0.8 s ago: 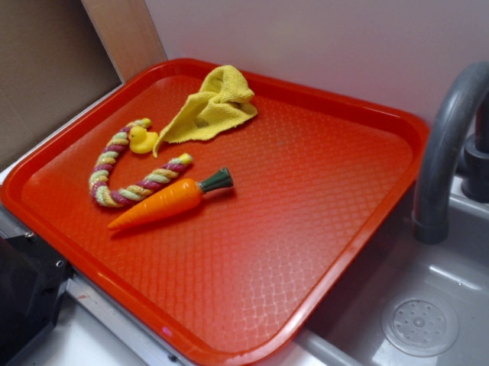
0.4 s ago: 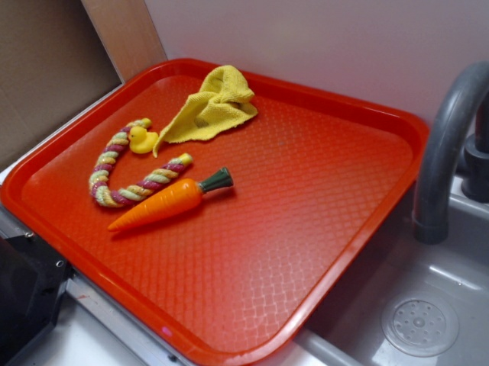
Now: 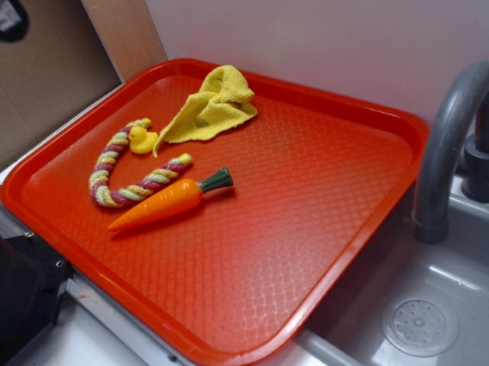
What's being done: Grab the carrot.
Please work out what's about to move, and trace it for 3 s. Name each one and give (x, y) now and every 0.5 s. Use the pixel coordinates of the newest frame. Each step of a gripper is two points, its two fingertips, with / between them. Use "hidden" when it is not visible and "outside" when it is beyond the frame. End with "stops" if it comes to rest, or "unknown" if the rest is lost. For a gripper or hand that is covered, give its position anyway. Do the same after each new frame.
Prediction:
orange toy carrot: (173, 201) (173, 201) (173, 201) (173, 202) (150, 160) (121, 107) (104, 75)
robot's right gripper: outside/(16, 27) (70, 43)/(95, 63) (133, 114)/(155, 145) (173, 176)/(191, 213) (190, 186)/(204, 214) (150, 136)/(173, 155) (79, 34)/(115, 36)

